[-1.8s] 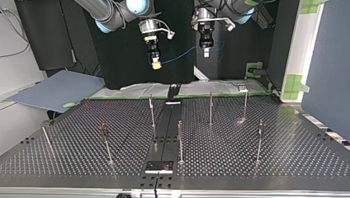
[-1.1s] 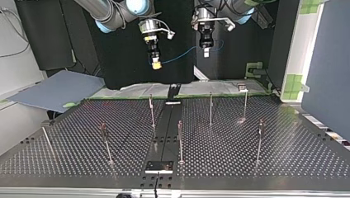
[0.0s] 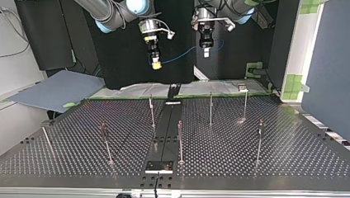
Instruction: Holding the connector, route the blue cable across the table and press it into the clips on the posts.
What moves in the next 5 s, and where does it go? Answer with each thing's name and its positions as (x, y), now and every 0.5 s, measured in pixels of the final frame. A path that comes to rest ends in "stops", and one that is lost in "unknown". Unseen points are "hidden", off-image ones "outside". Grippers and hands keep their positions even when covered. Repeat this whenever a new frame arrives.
blue cable with connector: (189, 51) (189, 51) (189, 51) (189, 51) (189, 51) (189, 50) (190, 48) (192, 46) (192, 43) (193, 42) (200, 48)
robot's left gripper: (206, 56) (206, 56) (206, 56) (206, 56) (206, 56) (206, 56) (206, 56) (212, 51) (214, 50) (212, 54) (222, 61)
robot's right gripper: (157, 65) (157, 65) (157, 65) (157, 65) (157, 65) (157, 65) (157, 65) (160, 65) (160, 57) (169, 61) (177, 75)

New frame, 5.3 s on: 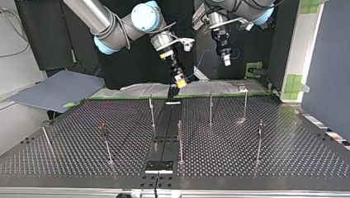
blue cable with connector: (206, 53) (219, 69) (226, 77) (226, 84) (228, 91) (233, 98) (237, 106) (241, 113) (241, 118) (240, 124) (240, 129)
robot's left gripper: (227, 64) (242, 72) (260, 84) (259, 90) (257, 101) (272, 113) (289, 123) (287, 130) (286, 134) (287, 140) (284, 148)
robot's right gripper: (182, 82) (189, 90) (191, 95) (190, 103) (190, 105) (194, 111) (198, 119) (200, 123) (203, 127) (203, 133) (193, 144)

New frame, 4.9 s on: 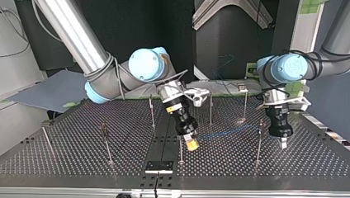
blue cable with connector: (240, 129) (242, 128) (245, 126) (247, 125) (246, 123) (245, 122) (244, 122) (242, 122) (241, 123) stops
robot's left gripper: (285, 148) (290, 145) (297, 142) (295, 139) (294, 133) (280, 120) (273, 113) (258, 112) (254, 117) (249, 124) (246, 132)
robot's right gripper: (194, 142) (196, 141) (206, 133) (205, 130) (205, 126) (203, 124) (203, 124) (201, 125) (199, 126) stops

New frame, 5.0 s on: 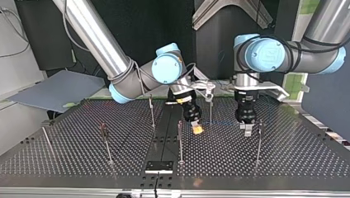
blue cable with connector: (240, 124) (240, 124) (240, 123) (236, 109) (234, 98) (230, 89) (229, 89) (229, 91) (229, 93) (229, 97) (229, 100)
robot's left gripper: (246, 132) (246, 133) (247, 130) (245, 116) (241, 104) (230, 90) (225, 90) (226, 96) (225, 95) (225, 102) (225, 108)
robot's right gripper: (199, 126) (199, 126) (198, 125) (196, 118) (190, 105) (188, 94) (186, 93) (185, 95) (182, 97) (179, 101) (176, 104)

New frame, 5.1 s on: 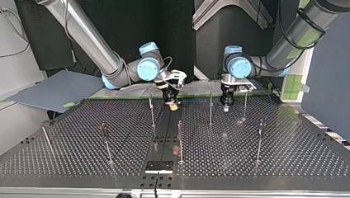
robot's left gripper: (226, 111) (230, 117) (230, 112) (225, 101) (217, 94) (211, 89) (201, 92) (195, 96) (195, 103) (192, 105) (193, 106)
robot's right gripper: (175, 104) (171, 111) (172, 109) (170, 104) stops

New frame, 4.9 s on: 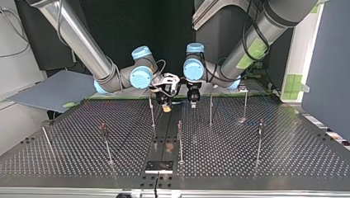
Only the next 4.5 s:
blue cable with connector: (225, 98) (225, 98) (224, 100) (223, 101) (221, 102) (220, 104) (219, 108) (218, 113) (216, 119) (215, 123)
robot's left gripper: (193, 106) (193, 106) (197, 110) (196, 113) (198, 115) (197, 115) (200, 120) (200, 127) (202, 132) (204, 141)
robot's right gripper: (168, 106) (168, 106) (166, 111) (165, 113) (161, 116) (158, 121) (157, 123) (157, 125) (151, 130) (143, 134)

